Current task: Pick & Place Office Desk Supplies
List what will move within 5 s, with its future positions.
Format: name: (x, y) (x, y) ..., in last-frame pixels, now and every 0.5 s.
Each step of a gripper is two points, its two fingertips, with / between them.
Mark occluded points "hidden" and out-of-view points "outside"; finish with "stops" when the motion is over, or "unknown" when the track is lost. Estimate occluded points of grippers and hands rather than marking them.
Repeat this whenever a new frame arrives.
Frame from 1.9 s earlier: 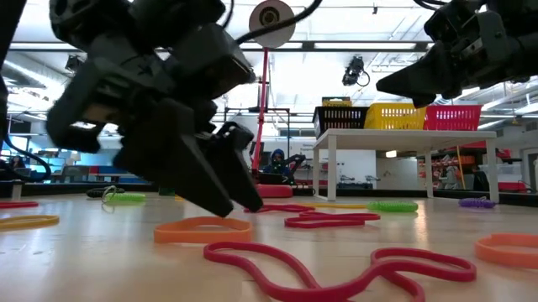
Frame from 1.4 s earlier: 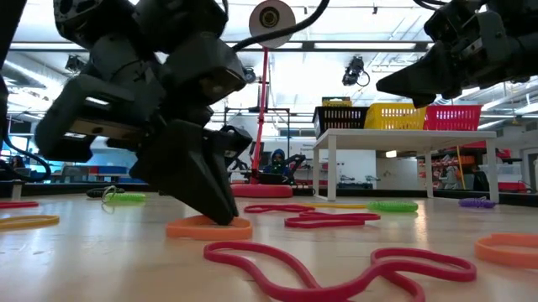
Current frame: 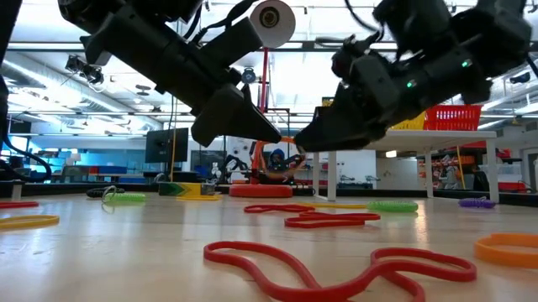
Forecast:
orange wristband: (280, 158) (300, 151) (320, 144) (364, 66) (384, 94) hidden hidden hidden hidden hidden hidden
robot's left gripper: (278, 137)/(278, 137) (273, 128)/(275, 132) (245, 125)/(238, 135) (201, 92)/(198, 90) (200, 100)/(198, 98) (200, 104)/(198, 102) (200, 104)/(198, 103) (200, 104)/(198, 103) (200, 106)/(198, 105) (199, 109)/(197, 108) (199, 110)/(197, 109)
robot's right gripper: (294, 144)/(297, 150) (286, 152)/(286, 152) (302, 145)/(302, 145) (365, 58)/(365, 58) (386, 93)/(386, 93) (384, 115)/(390, 114) (390, 82)/(394, 82) (410, 105)/(410, 105) (401, 171)/(400, 169) (394, 214)/(384, 205) (389, 210)/(386, 207)

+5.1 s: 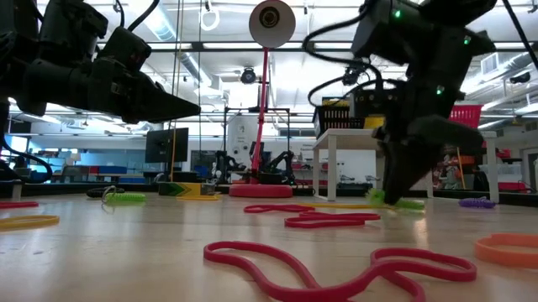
green coil band: (395, 201) (406, 156) (418, 110) hidden hidden hidden hidden hidden hidden hidden hidden
robot's left gripper: (199, 110)/(197, 109) (199, 112)/(197, 111) (199, 112)/(197, 111) (199, 113)/(197, 112) (199, 113)/(197, 112) (199, 113)/(197, 112) (198, 115)/(196, 113) (204, 119)/(202, 118) (199, 130)/(199, 130) (67, 149)/(56, 146) (3, 139)/outside
robot's right gripper: (387, 203)/(386, 202) (396, 102)/(396, 102) (426, 76)/(427, 76) (428, 113)/(429, 112) (423, 115)/(430, 111) (426, 111)/(435, 107) (424, 87)/(425, 87) (369, 70)/(369, 71) (389, 56)/(388, 57) (387, 65)/(386, 66) (387, 65)/(386, 66)

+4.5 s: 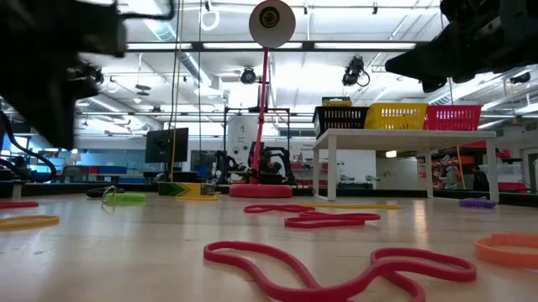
yellow rubber band: (21, 222) (21, 222) (21, 222) (21, 222) (19, 203) (35, 191) (167, 176) (273, 153) (299, 137) (294, 137) (300, 141)
robot's left gripper: (67, 149)/(56, 146) (3, 139)/outside outside outside outside (20, 158)/(19, 158) (186, 97)/(186, 97) (289, 106)/(289, 106) (301, 93)/(301, 93) stops
robot's right gripper: (387, 65)/(386, 66) (387, 65)/(386, 66) (387, 65)/(386, 66) (387, 65)/(386, 66) (387, 65)/(386, 66) (387, 65)/(386, 66) (385, 53)/(384, 54) (353, 85)/(352, 87) (319, 109)/(326, 117) (299, 111)/(310, 125) (291, 126)/(298, 132)

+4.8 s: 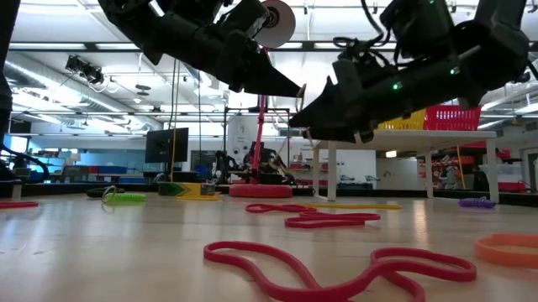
yellow rubber band: (297, 137) (304, 147) (326, 123) (362, 86) hidden hidden hidden hidden hidden hidden hidden
robot's left gripper: (302, 92)/(302, 92) (297, 97)/(297, 96) (288, 84)/(282, 82) (272, 98)/(272, 97) (245, 71)/(245, 69) (235, 65)/(235, 63) (235, 66)/(235, 63) (235, 65)/(235, 63) (235, 78)/(235, 76) (209, 94)/(209, 93) (156, 147)/(156, 146)
robot's right gripper: (289, 124)/(302, 135) (292, 128)/(293, 128) (302, 126)/(302, 126) (367, 54)/(368, 54) (378, 99)/(378, 99) (377, 101)/(387, 103) (373, 105)/(389, 107) (377, 95)/(398, 98) (359, 65)/(360, 66) (373, 63)/(373, 64) (400, 72)/(400, 72)

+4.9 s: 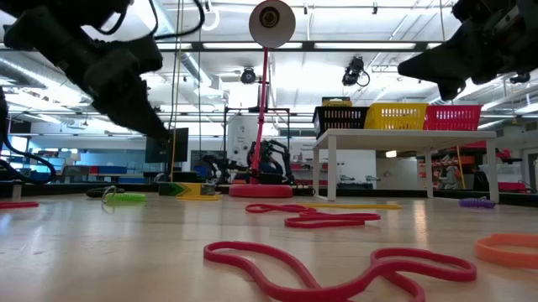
black coil band: (105, 192) (105, 192) (105, 192) (105, 192) (109, 191) (129, 185) (134, 193) (134, 193) (163, 170) (193, 148) (229, 136)
robot's left gripper: (166, 139)/(167, 137) (145, 150)/(147, 151) (110, 170)/(112, 173) (108, 180)/(112, 185) (100, 190)/(102, 197) (122, 184)/(122, 184) (188, 150)/(188, 151) (140, 180)/(145, 183) (121, 196)/(126, 199) (161, 176)/(162, 176) (217, 131)/(217, 130)
robot's right gripper: (399, 69)/(399, 70) (400, 71)/(399, 73) (400, 72)/(399, 74) (401, 77)/(400, 79) (401, 77)/(400, 79) (401, 77)/(400, 79) (401, 82)/(400, 84) (399, 86)/(398, 88) (399, 86)/(398, 88) (399, 87)/(398, 88) (394, 92)/(393, 93)

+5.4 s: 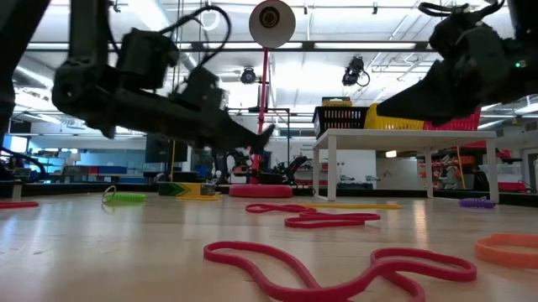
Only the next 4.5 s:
black coil band: (262, 140) (283, 140) (298, 139) (304, 138) (353, 97) (438, 47) (459, 49) (457, 50) (449, 56) (423, 91)
robot's left gripper: (259, 142)/(260, 141) (287, 138)/(288, 139) (294, 138)/(295, 138) (295, 137)/(297, 138) (265, 123)/(265, 128) (238, 122)/(236, 120) stops
robot's right gripper: (376, 109)/(376, 111) (327, 133)/(337, 144) (302, 116)/(310, 130) (304, 128)/(305, 129) (331, 80)/(332, 81) (441, 34)/(442, 34) (460, 37)/(461, 37) (455, 38)/(456, 38) (447, 45)/(449, 44) (420, 83)/(421, 83)

